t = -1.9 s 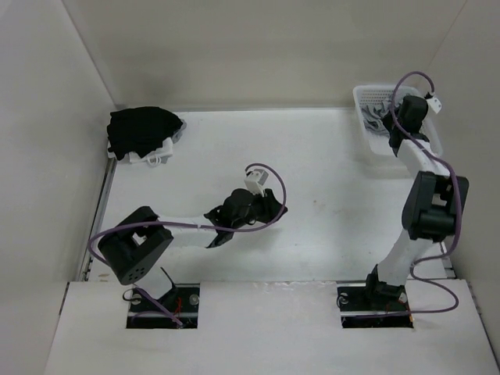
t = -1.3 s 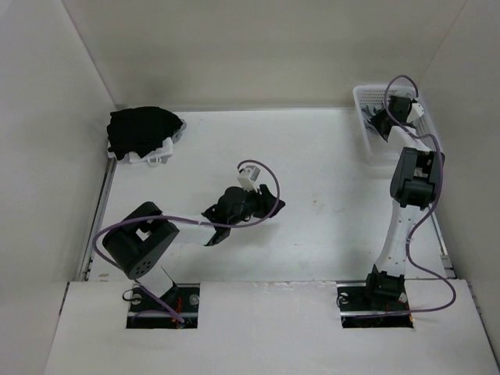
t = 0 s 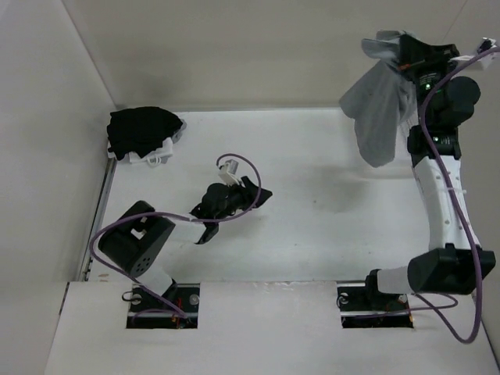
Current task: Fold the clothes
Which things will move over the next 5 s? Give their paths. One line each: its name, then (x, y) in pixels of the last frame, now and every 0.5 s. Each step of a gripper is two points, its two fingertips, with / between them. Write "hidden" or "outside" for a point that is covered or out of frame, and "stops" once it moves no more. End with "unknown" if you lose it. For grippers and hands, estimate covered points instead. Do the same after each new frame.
gray tank top: (380, 100) (300, 161) (278, 191) (278, 191) (266, 183) (259, 178) (259, 178) (277, 205) (290, 223) (295, 228) (282, 208)
robot's left gripper: (263, 192)/(271, 192) (220, 182)/(228, 179) (207, 185)/(216, 182) (201, 181)/(211, 178) (205, 191)/(216, 187) (209, 191)/(219, 188) (205, 192)/(215, 188) (206, 195)/(216, 191) (231, 206)/(242, 203) (251, 231)/(264, 232) (245, 168)/(250, 166)
robot's right gripper: (404, 35)/(404, 35) (280, 136)/(280, 136) (268, 155)/(268, 155) (277, 135)/(277, 135) (263, 145)/(271, 146) (247, 241)/(255, 240) (236, 249)/(245, 251) (250, 229)/(250, 229) (326, 182)/(326, 182) (326, 195)/(326, 195) (313, 204)/(313, 204)

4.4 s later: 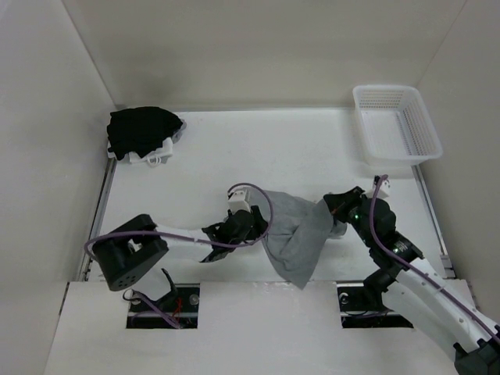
gray tank top: (297, 232) (284, 212) (271, 192) (260, 173) (261, 172) (263, 173) (266, 183) (259, 144) (252, 105) (247, 180) (247, 186)
robot's left gripper: (254, 224)/(266, 224) (239, 152)/(248, 148) (207, 199)/(215, 196) (212, 207)/(220, 204) (219, 203)/(221, 202) (189, 153)/(191, 152) (152, 117)/(153, 116) (173, 64)/(175, 62) (148, 54)/(150, 52) (166, 187)/(168, 186) (179, 212)/(180, 211)
robot's right gripper: (325, 195)/(325, 195) (311, 205)/(311, 205) (304, 204)/(304, 204) (303, 203)/(303, 203) (303, 205)/(303, 205) (319, 182)/(319, 182) (357, 129)/(357, 129) (318, 48)/(318, 48) (333, 49)/(333, 49) (296, 215)/(296, 215) (285, 265)/(285, 265)

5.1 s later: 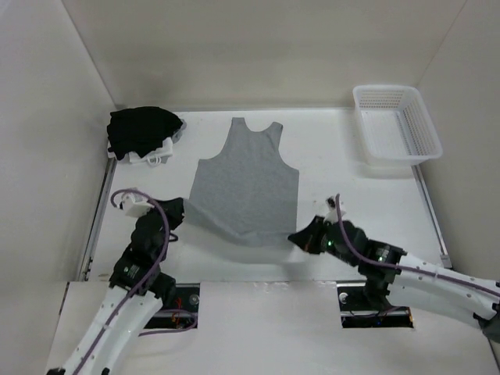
gray tank top: (247, 186) (248, 176) (249, 166) (250, 156) (250, 155) (250, 155) (249, 157) (250, 178) (251, 202) (250, 187) (249, 171)
robot's left gripper: (178, 199)/(180, 198) (183, 122)/(184, 120) (194, 125)/(199, 120) (189, 186)/(196, 179) (197, 182)/(199, 179) (197, 182)/(198, 180) (196, 182)/(198, 180) (173, 154)/(174, 152) (159, 183)/(160, 182) (195, 178)/(196, 176) (194, 138)/(196, 136)
robot's right gripper: (288, 237)/(288, 237) (300, 140)/(300, 140) (296, 124)/(301, 129) (288, 178)/(289, 178) (294, 191)/(301, 195) (296, 185)/(302, 191) (297, 184)/(297, 184) (320, 174)/(320, 174) (337, 198)/(337, 198) (313, 166)/(313, 166) (312, 147)/(312, 147)

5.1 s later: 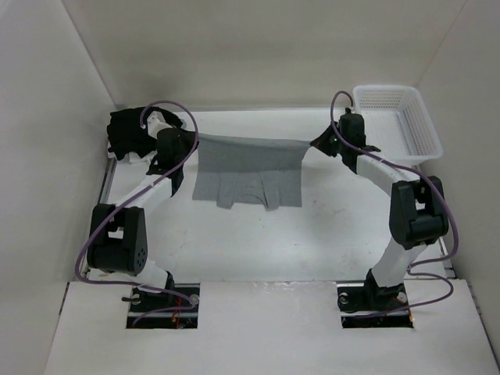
gray tank top: (249, 170) (252, 177) (239, 186) (233, 188) (233, 188) (252, 197) (271, 205) (269, 206) (265, 205) stops
robot's left gripper: (194, 134)/(195, 133) (190, 172)/(192, 170) (179, 162)/(180, 160) (174, 176)/(176, 171) (214, 177)/(218, 173) (218, 177)/(224, 174) (230, 191)/(236, 190) (215, 188)/(221, 185) (241, 192)/(248, 191) (249, 199)/(255, 197) (236, 201)/(245, 197)
robot's right gripper: (312, 143)/(312, 143) (309, 182)/(309, 182) (285, 210)/(285, 210) (275, 223)/(284, 225) (270, 209)/(274, 212) (285, 214)/(285, 214) (300, 196)/(300, 196) (255, 185)/(255, 185) (265, 183)/(265, 183) (293, 199)/(293, 199) (292, 188)/(292, 189)

